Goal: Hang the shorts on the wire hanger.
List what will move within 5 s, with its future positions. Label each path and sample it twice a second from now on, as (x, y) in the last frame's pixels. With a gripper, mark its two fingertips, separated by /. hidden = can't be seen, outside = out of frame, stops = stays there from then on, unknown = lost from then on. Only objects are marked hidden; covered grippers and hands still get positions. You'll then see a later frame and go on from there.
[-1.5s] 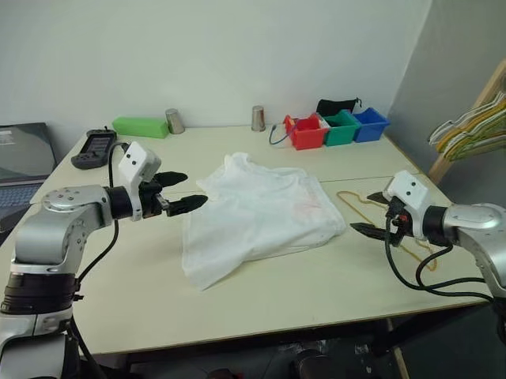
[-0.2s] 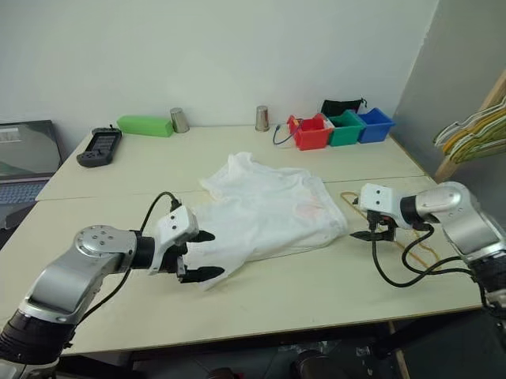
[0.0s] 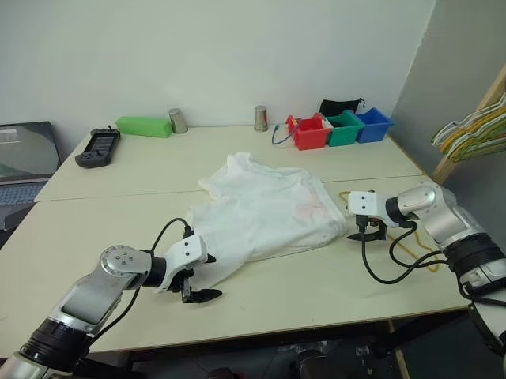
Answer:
white shorts: (258, 216) (259, 215) (260, 214) (260, 212) (255, 212) (248, 246) (210, 85) (216, 166) (224, 212) (240, 231) (244, 242)
yellow wire hanger: (395, 225) (395, 225) (396, 226) (395, 225) (394, 225) (405, 232) (396, 221) (404, 228) (417, 238) stops
left gripper: (217, 260)/(222, 293) (210, 261)/(214, 283) (203, 262)/(206, 272) (202, 260)/(204, 262) (198, 259)/(200, 262) (177, 295)/(179, 299) (90, 0)/(93, 2) (124, 175)/(127, 178) (151, 256)/(153, 259) (160, 287)/(161, 290) (149, 285)/(151, 288)
right gripper: (347, 208)/(346, 238) (341, 217)/(340, 239) (336, 226)/(334, 241) (332, 234)/(331, 238) (326, 229)/(325, 233) (330, 266)/(330, 272) (280, 58)/(278, 63) (279, 178)/(278, 182) (289, 245)/(289, 249) (311, 270)/(311, 274) (313, 300)/(311, 304)

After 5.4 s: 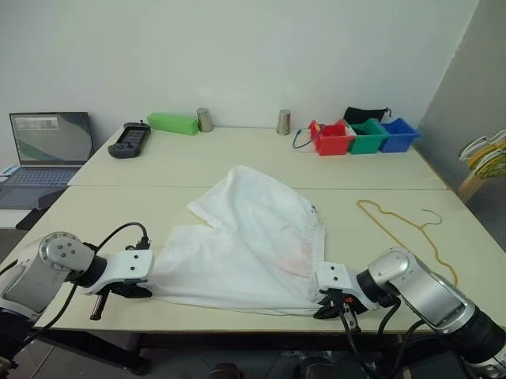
white shorts: (246, 248) (246, 253) (241, 259) (231, 270) (214, 277) (220, 272) (230, 268) (232, 268) (232, 268) (232, 268) (228, 268)
yellow wire hanger: (414, 235) (411, 233) (404, 230) (384, 221) (358, 212) (365, 214) (374, 217) (377, 218) (377, 218) (370, 207) (334, 165)
left gripper: (150, 292)/(153, 295) (150, 292)/(145, 309) (198, 251)/(192, 280) (262, 207)/(264, 241) (296, 200)/(308, 231) (287, 208)/(302, 238) (280, 210)/(297, 239) (280, 210)/(296, 240) (280, 209)/(296, 239) (273, 201)/(289, 230) (240, 162)/(256, 185)
right gripper: (316, 311)/(313, 317) (320, 307)/(324, 332) (341, 261)/(337, 289) (395, 220)/(378, 244) (420, 210)/(397, 226) (406, 217)/(385, 230) (408, 224)/(389, 236) (417, 233)/(399, 243) (410, 238)/(407, 241) (406, 226)/(404, 228) (380, 169)/(379, 172)

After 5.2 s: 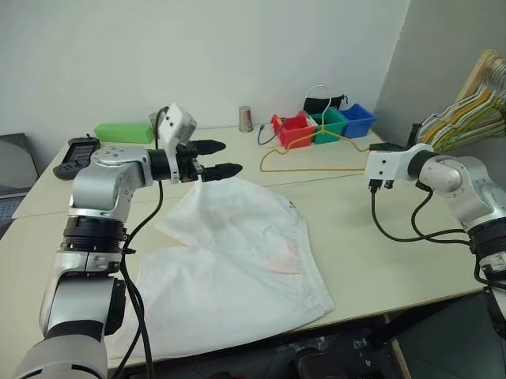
white shorts: (226, 268) (221, 272) (215, 276) stops
yellow wire hanger: (319, 148) (283, 160) (281, 152) (279, 150) (281, 154) (283, 162) (289, 175) (293, 177) (297, 178) (298, 174) (307, 176)
left gripper: (226, 146)/(243, 167) (242, 161)/(251, 188) (241, 179)/(247, 200) (241, 188)/(243, 193) (240, 186)/(242, 190) (236, 176)/(237, 179) (243, 175)/(244, 178) (250, 174)/(250, 178) (256, 172)/(256, 178) (257, 165)/(257, 180) (250, 153)/(256, 180)
right gripper: (369, 146)/(369, 150) (333, 142)/(333, 146) (332, 134)/(332, 138) (330, 131)/(330, 135) (332, 134)/(331, 144) (342, 133)/(331, 171) (346, 150)/(337, 179) (347, 166)/(341, 182) (347, 178)/(345, 184) (346, 177)/(345, 182) (354, 187)/(353, 191)

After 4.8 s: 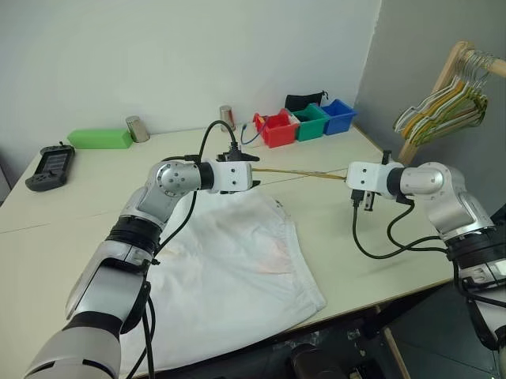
white shorts: (215, 276) (220, 274) (231, 267) (240, 260) (244, 256) (246, 254) (246, 251) (257, 211) (252, 204) (243, 210) (236, 214)
yellow wire hanger: (298, 173) (321, 180) (371, 234) (395, 268) (391, 266) (362, 262) (348, 232) (329, 147) (297, 136) (273, 149) (262, 154)
left gripper: (260, 159)/(261, 182) (236, 144)/(250, 176) (233, 193)/(252, 227) (233, 229)/(255, 264) (238, 234)/(259, 271) (238, 233)/(259, 270) (238, 232)/(258, 270) (232, 160)/(255, 198) (217, 114)/(235, 154) (218, 111)/(229, 150) (222, 128)/(228, 158)
right gripper: (346, 178)/(345, 182) (365, 201)/(363, 205) (408, 281)/(408, 286) (429, 328)/(429, 333) (419, 327)/(419, 332) (376, 322)/(376, 327) (353, 285)/(353, 289) (334, 203)/(335, 206) (326, 171)/(325, 174) (314, 164)/(314, 168) (304, 161)/(304, 165)

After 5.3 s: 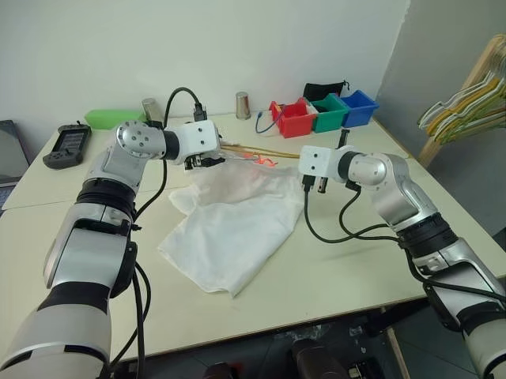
white shorts: (232, 215) (232, 215) (232, 216) (234, 221) (231, 230) (228, 237) (229, 238) (230, 239) (229, 244) stops
yellow wire hanger: (258, 152) (257, 154) (258, 155) (255, 166) (245, 168) (236, 163) (234, 161) (234, 163) (232, 176) (230, 176) (231, 171)
left gripper: (222, 137)/(225, 159) (220, 150)/(220, 155) (221, 156)/(221, 161) (214, 172)/(215, 177) (207, 185)/(209, 188) (202, 190)/(204, 192) (200, 189)/(202, 191) (200, 191)/(202, 194) (198, 203)/(200, 206) (197, 203)/(200, 206) (198, 199)/(200, 201)
right gripper: (300, 158)/(300, 162) (299, 159)/(298, 163) (299, 153)/(297, 171) (333, 148)/(322, 176) (326, 165)/(312, 188) (298, 186)/(286, 202) (293, 190)/(284, 202) (300, 190)/(299, 193) (316, 186)/(316, 189) (306, 194)/(303, 203) (288, 200)/(284, 213)

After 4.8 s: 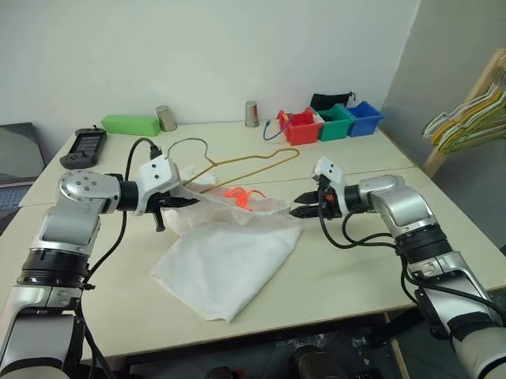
white shorts: (228, 246) (229, 246) (229, 246) (229, 246) (235, 246) (241, 250) (244, 253) (244, 253) (254, 249) (256, 253) (260, 256)
yellow wire hanger: (230, 171) (232, 171) (232, 172) (232, 171) (231, 177) (233, 187) (232, 197) (230, 208) (243, 201) (251, 207) (255, 211)
left gripper: (198, 199)/(200, 201) (198, 198)/(201, 201) (198, 200)/(201, 202) (198, 199)/(201, 201) (199, 206)/(201, 209) (199, 215)/(201, 218) (198, 222)/(199, 225) (195, 227)/(196, 231) (210, 219)/(211, 221) (220, 221)/(221, 224) (225, 222)/(226, 224)
right gripper: (293, 201)/(289, 213) (281, 200)/(276, 213) (287, 198)/(280, 214) (282, 198)/(277, 207) (298, 193)/(297, 195) (304, 191)/(303, 194) (306, 193)/(304, 196) (304, 196)/(301, 199) (311, 183)/(308, 190) (302, 178)/(300, 192) (305, 174)/(303, 197)

